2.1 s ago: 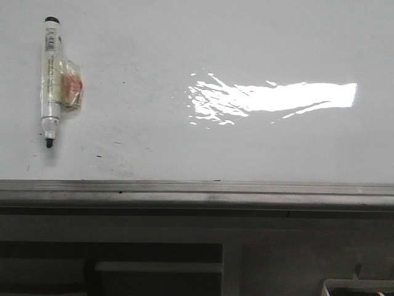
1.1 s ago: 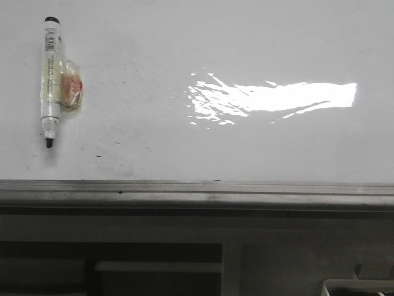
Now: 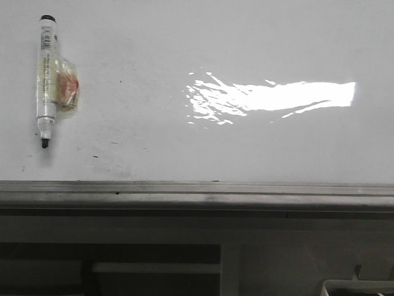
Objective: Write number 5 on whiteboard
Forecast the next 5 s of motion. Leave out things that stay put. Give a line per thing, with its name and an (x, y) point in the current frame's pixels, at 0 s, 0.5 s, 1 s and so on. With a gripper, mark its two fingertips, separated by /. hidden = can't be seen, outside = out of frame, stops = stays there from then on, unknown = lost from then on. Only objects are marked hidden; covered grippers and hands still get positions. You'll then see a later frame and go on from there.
white marker with taped red magnet: (54, 83) (54, 83) (54, 83) (54, 83) (51, 78) (86, 73) (148, 70) (172, 70) (171, 71) stops
left gripper: outside outside (46, 121)/(1, 134) (54, 122)/(11, 136) (58, 128)/(30, 136) (76, 135)/(58, 127) (107, 139)/(92, 113) (119, 141)/(106, 108) (118, 142)/(105, 109) (118, 143)/(105, 110) (118, 146)/(106, 111)
right gripper: outside outside outside outside outside outside (326, 6)/(351, 3) (281, 14)/(311, 15) (198, 28)/(238, 37) (136, 31)/(185, 46) (112, 61)/(156, 63)

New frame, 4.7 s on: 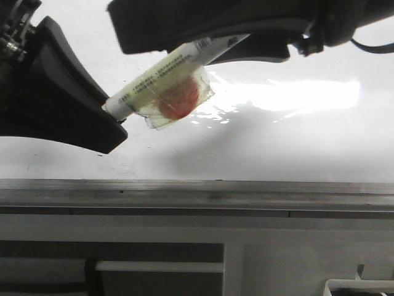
white marker with taped red magnet: (170, 72) (169, 73) (171, 76) (236, 54) (285, 31) (285, 34) (278, 49) (271, 63) (268, 82) (276, 83) (303, 82)
left gripper: (118, 143)/(105, 110) (118, 148)/(106, 112) (122, 159)/(109, 105) (80, 72)/(63, 41) (24, 27)/(12, 7) (6, 39)/(0, 13) stops
right gripper: (117, 30)/(169, 46) (109, 81)/(148, 74) (129, 88)/(152, 79) (211, 57)/(224, 52) (266, 26)/(277, 25) (263, 31)/(274, 31) (253, 49)/(264, 49) (242, 66)/(253, 66) (238, 86)/(249, 85) (247, 87)/(258, 86) (275, 84)/(286, 84)

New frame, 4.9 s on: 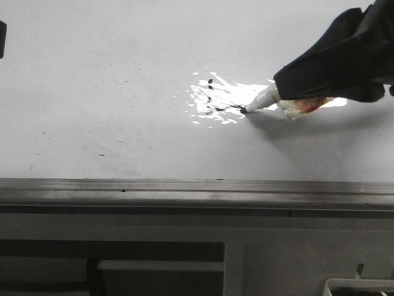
white marker with taped red magnet: (305, 85) (293, 67) (282, 50) (273, 41) (278, 63) (275, 65) (285, 65) (296, 66) (297, 55) (283, 27) (233, 37)
left gripper: (4, 40)/(0, 14) (4, 40)/(0, 14) (4, 40)/(0, 14) (4, 40)/(0, 14) (4, 40)/(0, 14) (4, 40)/(0, 14) (4, 40)/(0, 14) (4, 40)/(0, 14) (4, 40)/(0, 14) (4, 41)/(0, 15) (81, 93)/(68, 62)
right gripper: (278, 88)/(289, 88) (266, 69)/(277, 70) (254, 50)/(265, 51) (245, 41)/(256, 42) (247, 64)/(258, 64) (244, 67)/(255, 67) (256, 67)/(267, 67) (267, 67)/(279, 68) (269, 55)/(280, 56) (254, 25)/(265, 27) (207, 41)/(219, 38)

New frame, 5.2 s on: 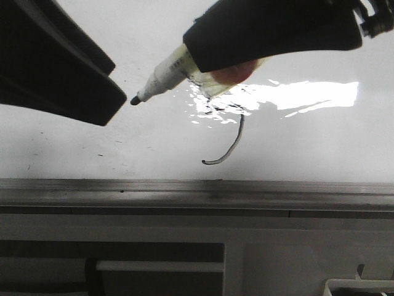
white marker with taped red magnet: (219, 47) (188, 67) (179, 38) (176, 34) (169, 28) (132, 41) (107, 67) (108, 82) (112, 91) (109, 97) (107, 100)
left gripper: (116, 110)/(107, 73) (139, 142)/(126, 86) (141, 118)/(134, 87) (141, 114)/(135, 90) (145, 105)/(135, 85) (129, 114)/(115, 105) (112, 130)/(96, 127) (116, 139)/(99, 136) (122, 142)/(103, 142) (136, 139)/(98, 149) (131, 97)/(74, 123)
right gripper: (193, 55)/(206, 51) (151, 84)/(166, 75) (142, 53)/(157, 46) (140, 49)/(155, 43) (132, 17)/(166, 9) outside outside outside outside outside outside

